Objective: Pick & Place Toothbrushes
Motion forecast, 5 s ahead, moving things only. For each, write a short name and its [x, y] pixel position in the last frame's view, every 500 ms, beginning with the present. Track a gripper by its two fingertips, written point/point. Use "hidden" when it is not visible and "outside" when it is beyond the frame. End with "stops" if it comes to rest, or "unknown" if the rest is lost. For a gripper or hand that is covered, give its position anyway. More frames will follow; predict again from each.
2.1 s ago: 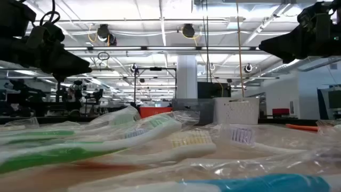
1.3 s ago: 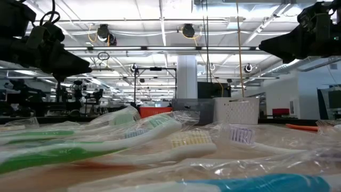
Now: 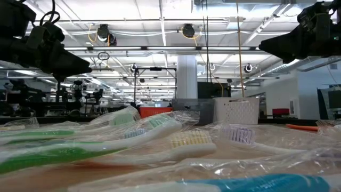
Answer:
robot's left gripper: [92, 70]/[90, 65] [92, 69]/[90, 65] [94, 61]/[92, 55] [94, 58]/[93, 53] [95, 56]/[93, 51] stops
robot's right gripper: [262, 56]/[260, 58] [262, 39]/[260, 43] [264, 27]/[261, 34] [269, 19]/[263, 28] [278, 20]/[271, 33] outside outside outside outside outside outside

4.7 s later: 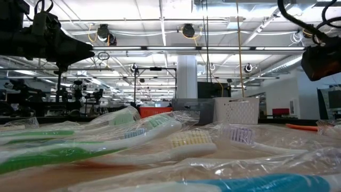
wrapped purple and white toothbrush: hidden hidden [277, 89] [222, 64] [189, 48] [187, 45] [187, 43] [187, 43] [187, 44] [186, 45] [185, 48]
robot's left gripper: [95, 54]/[93, 48] [95, 52]/[93, 46] [95, 42]/[93, 34] [107, 41]/[105, 32] [147, 40]/[147, 31] [185, 35]/[185, 26] [187, 34]/[188, 24] [196, 34]/[197, 24] [197, 35]/[199, 28] [198, 33]/[198, 32] [197, 37]/[197, 37]
robot's right gripper: outside [315, 100]/[315, 100] [212, 46]/[212, 47] [188, 26]/[188, 27] [184, 16]/[184, 16] [184, 15]/[184, 16] [184, 16]/[184, 16] [184, 16]/[184, 16] [184, 16]/[184, 17] [184, 15]/[184, 17] [184, 12]/[185, 21]

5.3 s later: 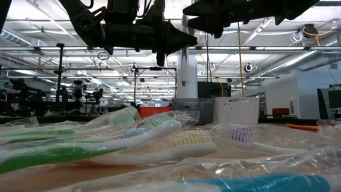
wrapped purple and white toothbrush: [184, 51] [175, 60] [160, 70] [150, 80] [150, 87] [151, 95] hidden hidden hidden hidden hidden
robot's left gripper: [195, 41]/[195, 40] [185, 51]/[185, 51] [168, 66]/[169, 66] [157, 74]/[157, 74] [158, 81]/[158, 80] [159, 91]/[159, 91] [157, 95]/[159, 94] [155, 96]/[160, 94] [151, 86]/[155, 84] [122, 84]/[124, 80] [70, 87]/[73, 84]
robot's right gripper: [184, 12]/[186, 23] [188, 25]/[190, 34] [190, 22]/[191, 33] [190, 19]/[191, 30] [190, 18]/[191, 29] [190, 18]/[191, 29] [190, 18]/[191, 29] [190, 18]/[191, 29] [190, 18]/[191, 29] [190, 20]/[191, 31] [190, 21]/[192, 32]

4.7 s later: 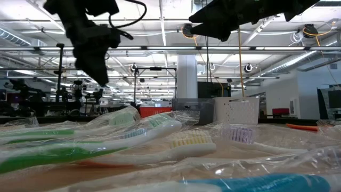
wrapped blue and white toothbrush: hidden hidden hidden hidden hidden hidden [17, 91] [83, 66] [145, 40] [168, 45] [172, 47]
robot's left gripper: [104, 86]/[106, 83] [46, 84]/[49, 80] outside outside outside outside [26, 89]/[27, 89] [122, 39]/[122, 39] [158, 18]/[158, 18] [175, 20]/[175, 19] [177, 24]/[177, 23]
robot's right gripper: [190, 21]/[192, 32] [190, 21]/[192, 32] [190, 21]/[192, 32] [190, 21]/[192, 32] [190, 21]/[192, 32] [190, 21]/[192, 32] [190, 21]/[192, 32] [190, 20]/[191, 31] [182, 3]/[184, 17] [172, 10]/[176, 25] [171, 12]/[173, 23]

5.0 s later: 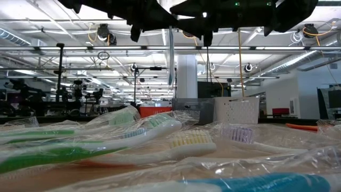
wrapped blue and white toothbrush: [172, 47] [173, 49] [172, 49] [173, 52] [174, 54] [179, 53] [185, 56] [186, 68] [184, 81] [184, 89] [186, 93]
robot's left gripper: [177, 24]/[177, 23] [176, 25]/[177, 25] [176, 26]/[177, 24] [173, 34]/[174, 32] [170, 39]/[176, 29] [161, 57]/[168, 47] stops
robot's right gripper: [171, 12]/[173, 23] [172, 18]/[172, 18] [172, 18]/[172, 18] [173, 22]/[173, 22] [173, 23]/[173, 23] [179, 22]/[179, 22] [189, 33]/[189, 33] [190, 54]/[190, 54] [187, 70]/[187, 70] [186, 74]/[187, 74] [185, 74]/[189, 78]

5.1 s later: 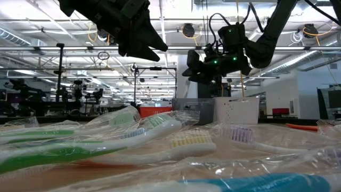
robot's right gripper: [184, 74]/[190, 78] [184, 72]/[192, 76] [178, 68]/[184, 74] [194, 79]/[194, 88] [262, 105]/[257, 117] outside/[337, 110] outside outside outside outside [259, 73]/[259, 73]

